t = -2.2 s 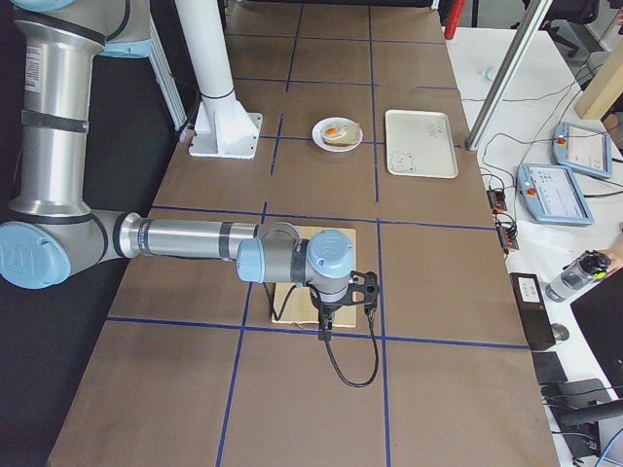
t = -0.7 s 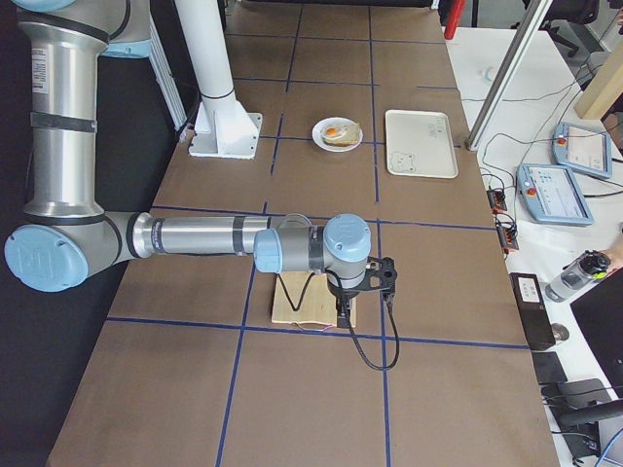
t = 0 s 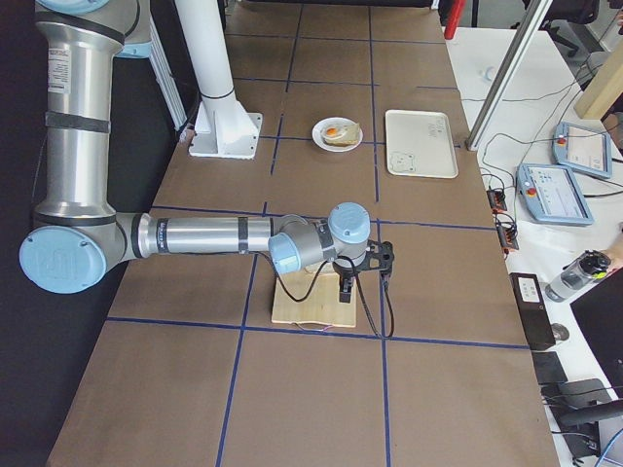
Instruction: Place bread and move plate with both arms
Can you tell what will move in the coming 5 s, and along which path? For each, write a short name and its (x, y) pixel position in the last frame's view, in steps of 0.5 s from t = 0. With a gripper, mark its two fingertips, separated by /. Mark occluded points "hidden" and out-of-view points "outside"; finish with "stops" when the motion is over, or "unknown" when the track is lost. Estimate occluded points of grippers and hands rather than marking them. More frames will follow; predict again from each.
robot's right gripper: (348, 260)/(345, 290) (339, 245)/(335, 272) (331, 253)/(326, 278) (328, 263)/(324, 285) (328, 266)/(324, 282) (326, 269)/(324, 278) (326, 272)/(325, 275) (324, 272)/(324, 274) (323, 269)/(323, 271) (331, 258)/(330, 259) (346, 223)/(346, 224)

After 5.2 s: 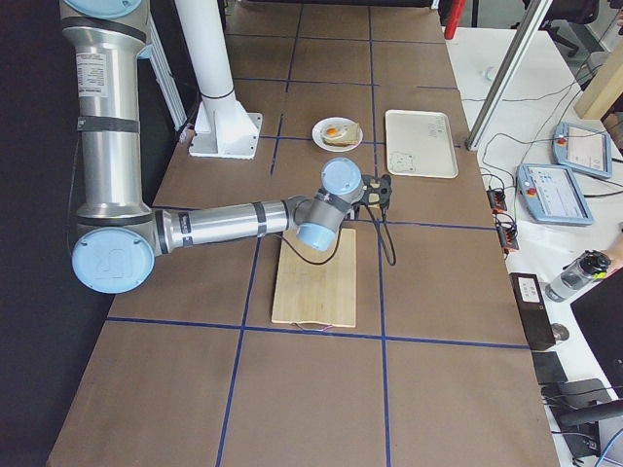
robot's left gripper: outside outside outside outside outside outside outside (362, 0)/(362, 5) (366, 21)/(368, 22) (367, 36)/(372, 34) (356, 65)/(362, 59)
robot's right gripper: (357, 205)/(357, 206) (366, 143)/(366, 144) (345, 120)/(345, 121) (340, 126)/(339, 127) (335, 134)/(334, 135) (334, 132)/(333, 138) (351, 124)/(346, 146) (367, 133)/(364, 155) (370, 165)/(373, 184) (366, 196)/(373, 218) (352, 222)/(358, 250)

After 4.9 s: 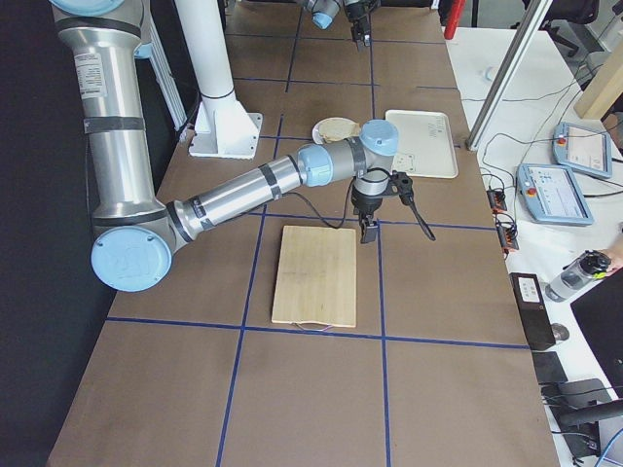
plain bread slice: (338, 128) (338, 128) (338, 128) (338, 128) (338, 129) (339, 130) (339, 131) (349, 129) (365, 124) (381, 119) (399, 119)
white round plate: (337, 134) (337, 134) (337, 134) (337, 134) (337, 135) (338, 136) (338, 137) (348, 134) (363, 129) (378, 123) (396, 123)
bread slice with fried egg: (340, 134) (340, 134) (340, 134) (340, 134) (340, 135) (340, 136) (341, 137) (350, 134) (365, 129) (381, 124) (399, 124)
robot's left gripper: (359, 58)/(365, 53) (343, 86)/(349, 81) (337, 104)/(341, 101) (334, 114)/(338, 112) (331, 120)/(335, 119) (331, 124)/(334, 123) (332, 127)/(334, 126) (332, 126)/(333, 126) (337, 119)/(337, 119) (352, 110)/(353, 110) (384, 111)/(385, 110)
robot's right gripper: (354, 219)/(361, 246) (351, 227)/(355, 256) (351, 230)/(354, 259) (351, 230)/(354, 260) (351, 232)/(354, 261) stops

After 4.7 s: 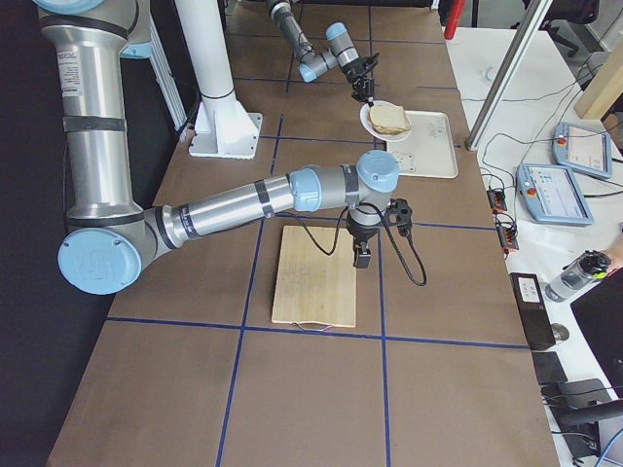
plain bread slice: (388, 117) (408, 122) (422, 126) stops
white round plate: (386, 121) (405, 126) (419, 130) stops
bread slice with fried egg: (388, 122) (408, 127) (422, 131) stops
robot's left gripper: (368, 109)/(369, 108) (395, 116)/(395, 115) (403, 123)/(404, 123) (401, 125)/(406, 122) (386, 102)/(399, 94) (375, 66)/(385, 65) (369, 24)/(373, 31) outside/(367, 3) outside outside outside/(338, 0)
robot's right gripper: (353, 235)/(357, 264) (354, 234)/(357, 264) (354, 234)/(358, 264) (354, 234)/(358, 264) (354, 235)/(358, 265) (354, 239)/(357, 269) (352, 249)/(354, 281) (337, 269)/(337, 302) (327, 283)/(327, 317) stops

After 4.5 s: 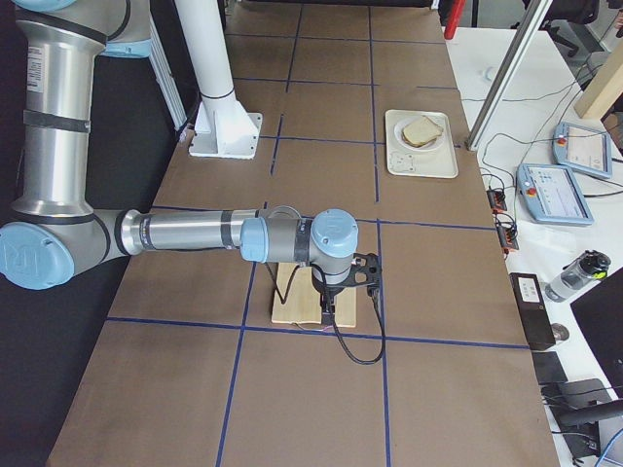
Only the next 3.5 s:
robot's left gripper: outside outside outside/(337, 4) outside/(336, 1) stops

